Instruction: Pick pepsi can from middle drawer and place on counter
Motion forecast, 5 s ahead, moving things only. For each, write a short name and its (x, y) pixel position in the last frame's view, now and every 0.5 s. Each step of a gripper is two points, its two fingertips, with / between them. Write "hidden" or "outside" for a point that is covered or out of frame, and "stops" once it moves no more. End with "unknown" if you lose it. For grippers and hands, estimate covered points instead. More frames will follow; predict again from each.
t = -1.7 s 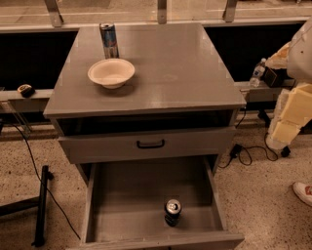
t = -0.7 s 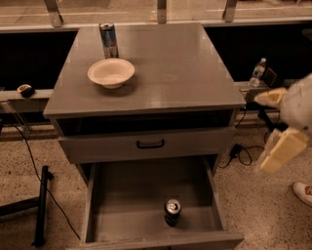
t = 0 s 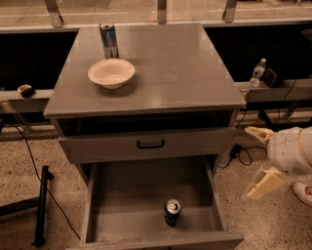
robot gripper with yellowish fingers: (245, 129)/(246, 197) (241, 129)/(242, 198) (217, 138)/(216, 206) (187, 152)/(185, 216) (179, 156)/(178, 220) (179, 164)/(177, 222) (177, 168)/(176, 224) (176, 171)/(175, 225) (175, 174)/(174, 226) (173, 178)/(173, 229) (171, 185)/(170, 226)

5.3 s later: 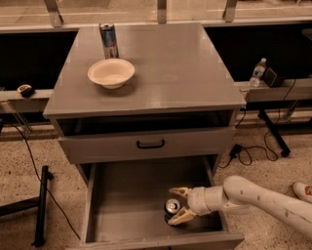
dark blue pepsi can: (172, 212) (170, 208) (169, 202) (174, 193) (178, 181) (181, 168) (180, 152) (185, 113) (190, 92) (191, 81) (185, 75)
robot gripper with yellowish fingers: (169, 190)/(169, 223) (166, 193)/(165, 216) (165, 187)/(165, 211) (169, 178)/(168, 204) (174, 165)/(173, 194) (176, 152)/(175, 182) (175, 136)/(174, 166) (181, 93)/(177, 129) (188, 70)/(181, 101) (194, 58)/(182, 83) (191, 54)/(176, 75)

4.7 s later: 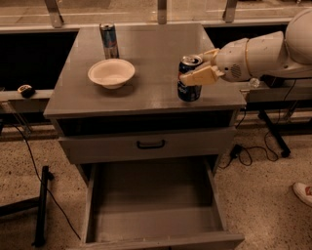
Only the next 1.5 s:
dark blue pepsi can: (190, 78) (183, 73) (180, 74) (180, 77)
robot gripper with yellowish fingers: (194, 57)/(180, 79) (189, 53)/(175, 73) (185, 53)/(171, 75) (181, 56)/(168, 81)

